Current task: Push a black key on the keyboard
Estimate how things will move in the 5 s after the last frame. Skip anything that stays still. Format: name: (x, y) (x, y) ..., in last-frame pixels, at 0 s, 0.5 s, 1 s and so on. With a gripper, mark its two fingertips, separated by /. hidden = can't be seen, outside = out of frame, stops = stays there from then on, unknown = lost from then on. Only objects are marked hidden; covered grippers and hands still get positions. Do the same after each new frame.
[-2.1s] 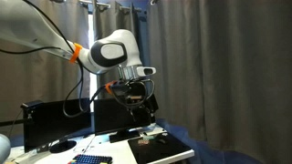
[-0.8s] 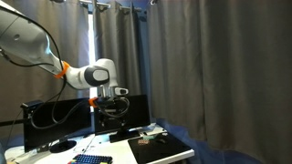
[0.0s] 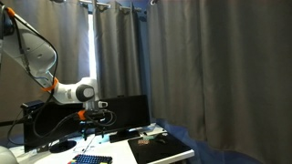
gripper: (103, 137)/(88, 140) (103, 137)/(88, 139) (99, 140)/(84, 143) (98, 144)/(85, 147) (98, 149)/(88, 151) (97, 152)/(94, 153) (95, 154)/(95, 154) (93, 155)/(93, 155) stops

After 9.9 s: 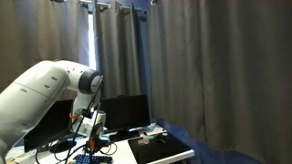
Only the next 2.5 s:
gripper: (91, 157)/(91, 157) (91, 157)/(91, 157) (92, 155)/(92, 155) (95, 152)/(91, 153) (99, 146)/(88, 147) (101, 135)/(88, 137)

